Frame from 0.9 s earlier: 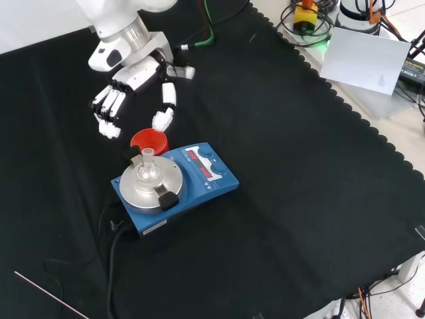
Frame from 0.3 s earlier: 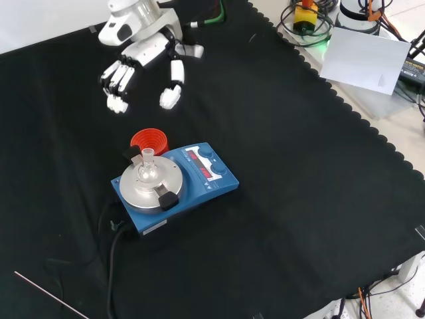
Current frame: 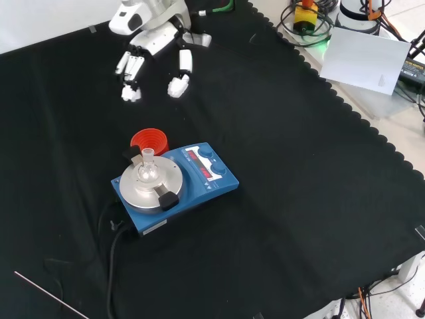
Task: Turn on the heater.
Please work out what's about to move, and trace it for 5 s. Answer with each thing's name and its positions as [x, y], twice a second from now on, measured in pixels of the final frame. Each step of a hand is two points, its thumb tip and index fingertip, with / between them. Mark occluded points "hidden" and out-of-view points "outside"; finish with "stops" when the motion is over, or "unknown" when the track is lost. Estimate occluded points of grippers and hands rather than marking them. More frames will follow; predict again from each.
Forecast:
white robot hand: [173, 94]/[131, 98] [194, 92]/[158, 100] [206, 95]/[177, 108] [214, 101]/[191, 118] [227, 106]/[204, 127] [240, 111]/[217, 137] [247, 116]/[225, 145] [250, 122]/[227, 152] [253, 125]/[230, 156] [252, 126]/[230, 157] [248, 127]/[226, 158]

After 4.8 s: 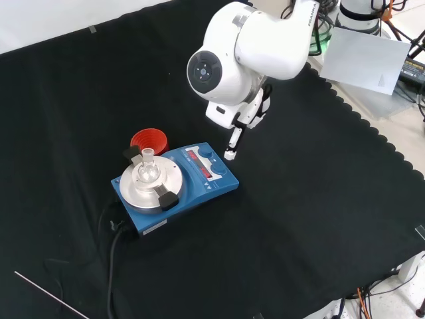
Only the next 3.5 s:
white robot hand: [250, 126]/[228, 158] [245, 128]/[223, 159] [239, 129]/[218, 161] [240, 131]/[219, 162] [240, 132]/[219, 163] [240, 133]/[219, 164] [239, 134]/[218, 165] [235, 125]/[213, 155]

